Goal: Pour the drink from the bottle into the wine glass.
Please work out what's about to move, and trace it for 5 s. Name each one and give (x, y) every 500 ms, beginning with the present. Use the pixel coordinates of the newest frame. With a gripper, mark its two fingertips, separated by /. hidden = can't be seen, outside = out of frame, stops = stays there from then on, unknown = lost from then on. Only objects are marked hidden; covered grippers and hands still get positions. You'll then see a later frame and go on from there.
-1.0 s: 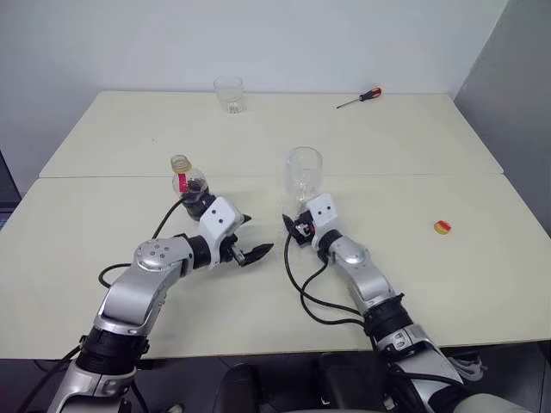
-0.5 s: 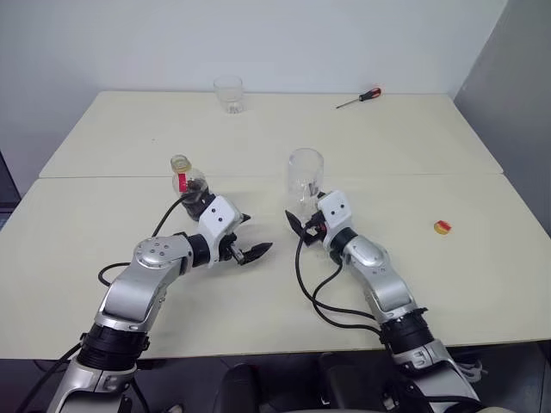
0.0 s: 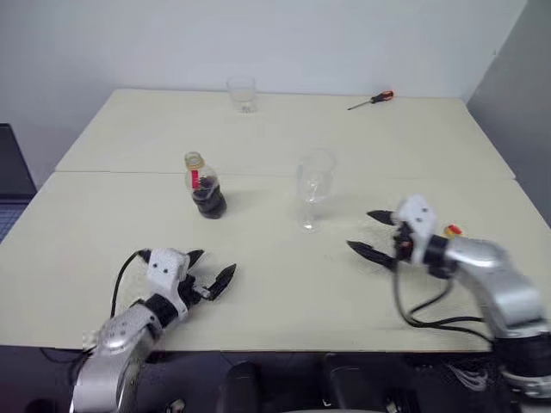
plastic cola bottle with red label: (204, 188) (201, 188) (203, 187) (203, 187) (205, 185) (207, 184) (238, 123) (267, 127) (282, 124) (288, 125) (286, 125)
left gripper: (204, 250)/(236, 264) (175, 221)/(214, 228) (171, 205)/(211, 209) (181, 191)/(216, 194) (188, 182)/(220, 187) (195, 184)/(218, 188) (226, 114)/(254, 121) (255, 114)/(277, 134) (270, 109)/(283, 136) (278, 109)/(282, 138) (282, 108)/(278, 138)
right gripper: (346, 242)/(366, 213) (386, 196)/(401, 157) (360, 195)/(374, 156) (349, 196)/(362, 157) (350, 192)/(365, 155) (351, 193)/(368, 155) (359, 190)/(378, 153) (364, 189)/(387, 150) (360, 193)/(383, 155) (358, 194)/(381, 156) (356, 195)/(380, 157)

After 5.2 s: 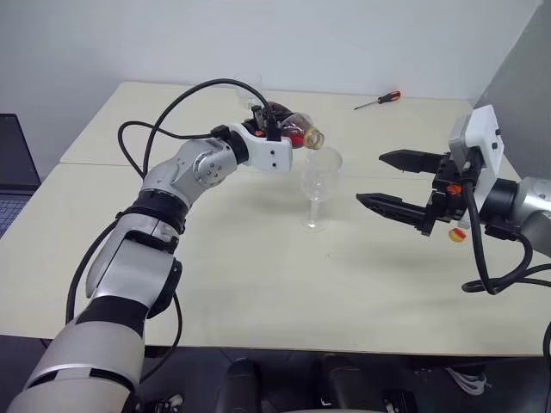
plastic cola bottle with red label: (286, 125) (286, 116) (285, 118) (284, 118) (286, 111) (287, 117) (287, 114) (287, 107) (262, 105) (216, 134) (194, 168)
left gripper: (283, 108)/(275, 138) (284, 99)/(273, 129) (285, 101)/(272, 130) (286, 102)/(271, 129) (289, 96)/(272, 122) (289, 101)/(272, 127) (289, 99)/(272, 124) (287, 90)/(276, 119) (256, 94)/(264, 115) (204, 133)/(230, 140) (179, 168)/(210, 171)

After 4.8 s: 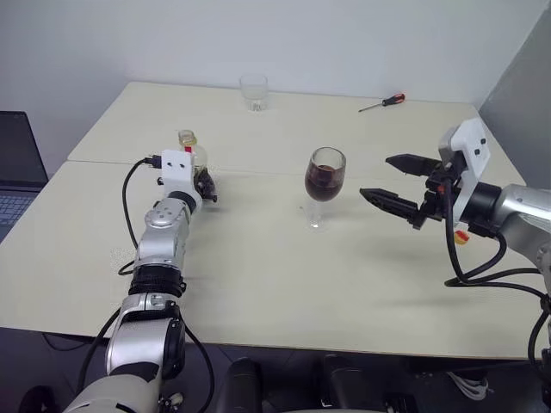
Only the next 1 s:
left gripper: (183, 168)/(208, 170) (173, 169)/(213, 171) (153, 152)/(199, 156)

